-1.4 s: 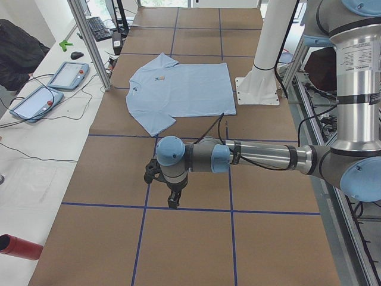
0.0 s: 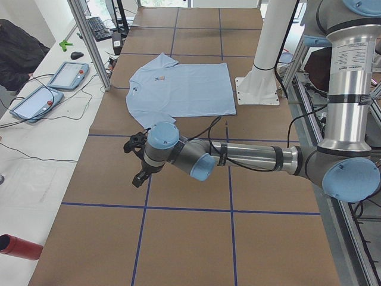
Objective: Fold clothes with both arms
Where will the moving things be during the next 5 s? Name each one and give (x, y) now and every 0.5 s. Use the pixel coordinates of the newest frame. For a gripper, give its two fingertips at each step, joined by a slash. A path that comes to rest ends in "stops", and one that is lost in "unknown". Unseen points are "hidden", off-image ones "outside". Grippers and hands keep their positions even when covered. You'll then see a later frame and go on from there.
robot's left gripper: (141, 184)/(156, 168) (130, 176)/(146, 161) stops
robot's right gripper: (184, 2)/outside (176, 9)/(174, 6) (164, 31)/(163, 27) (161, 49)/(161, 46) (164, 55)/(164, 53) (165, 56)/(164, 54) (164, 56)/(164, 54) (162, 55)/(162, 55) (158, 56)/(158, 56) (160, 62)/(160, 62) (157, 69)/(157, 68)

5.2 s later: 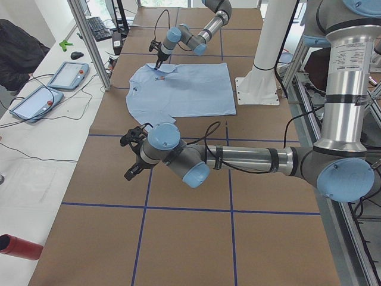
robot's left gripper: (131, 176)/(147, 161) (131, 176)/(147, 162) (129, 168)/(144, 153) (132, 150)/(145, 135) (134, 134)/(142, 120) (142, 132)/(146, 120) (148, 136)/(151, 127) (150, 137)/(153, 129) (152, 137)/(154, 132) (153, 133)/(153, 133) (153, 120)/(153, 119)
robot's right gripper: (156, 70)/(156, 70) (156, 75)/(158, 70) (157, 65)/(158, 57) (157, 36)/(156, 29) (162, 13)/(160, 8) (165, 9)/(163, 5) stops

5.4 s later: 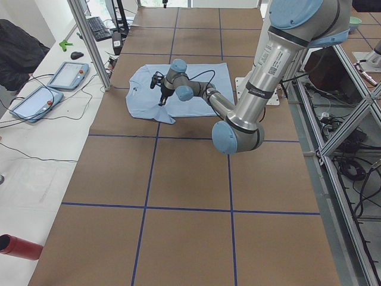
robot's left gripper: (160, 106)/(160, 105) (161, 99)/(161, 99) (160, 100)/(160, 100) (161, 97)/(162, 92) (167, 97)/(170, 85) (183, 95)/(185, 83) (200, 98)/(201, 85) (220, 101)/(218, 89) (231, 110)/(229, 102) (233, 115)/(231, 108) (233, 115)/(232, 109)
robot's right gripper: (165, 9)/(164, 5) (165, 10)/(164, 5) (165, 10)/(164, 6) (166, 13)/(165, 8) (175, 24)/(175, 20) (191, 33)/(192, 31) (202, 43)/(205, 40) (212, 51)/(215, 49) (214, 53)/(218, 51) stops

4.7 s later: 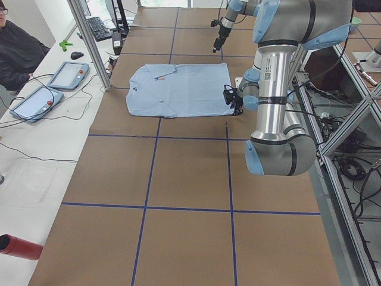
robot's right gripper: (214, 53)/(218, 51) (214, 53)/(218, 51) (214, 53)/(218, 51) (214, 53)/(218, 51) (214, 54)/(218, 51) (214, 54)/(218, 52) (215, 57)/(219, 54) (220, 61)/(223, 57) (225, 64)/(228, 61) (226, 64)/(228, 62) (226, 66)/(228, 64)

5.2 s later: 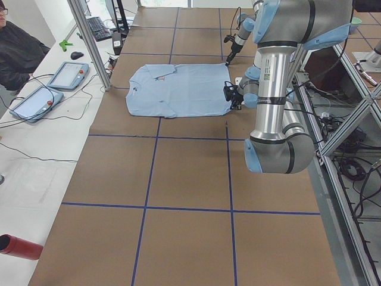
light blue t-shirt: (180, 91) (180, 90) (181, 89) (184, 87) (187, 85) (180, 88) (177, 89) (174, 90) (172, 91) stops
robot's left gripper: (231, 109)/(231, 108) (231, 108)/(231, 108) (231, 102)/(231, 102) (238, 85)/(238, 85) (235, 73)/(235, 73) (210, 70)/(210, 69) (188, 78)/(188, 78) (166, 91)/(166, 91) (153, 102)/(153, 102) (151, 107)/(151, 107) (151, 107)/(151, 107)
robot's right gripper: (226, 66)/(228, 64) (226, 65)/(226, 65) (226, 60)/(226, 60) (231, 46)/(231, 46) (227, 38)/(227, 38) (209, 34)/(209, 34) (186, 40)/(186, 40) (172, 51)/(172, 51) (165, 57)/(165, 57) (162, 57)/(162, 57) (159, 56)/(159, 56)

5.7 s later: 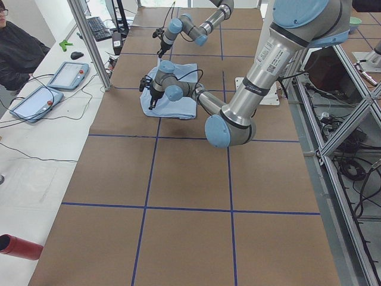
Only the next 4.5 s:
robot's left gripper: (151, 109)/(151, 109) (152, 110)/(152, 109) (152, 111)/(153, 107) (159, 111)/(163, 100) (180, 116)/(183, 104) (191, 118)/(192, 112) (194, 119)/(195, 113) (195, 118)/(196, 113) (196, 116)/(196, 116) (193, 118)/(193, 118)
robot's right gripper: (160, 58)/(160, 58) (161, 60)/(161, 60) (159, 61)/(162, 58) (159, 54)/(162, 47) (160, 51)/(163, 44) stops

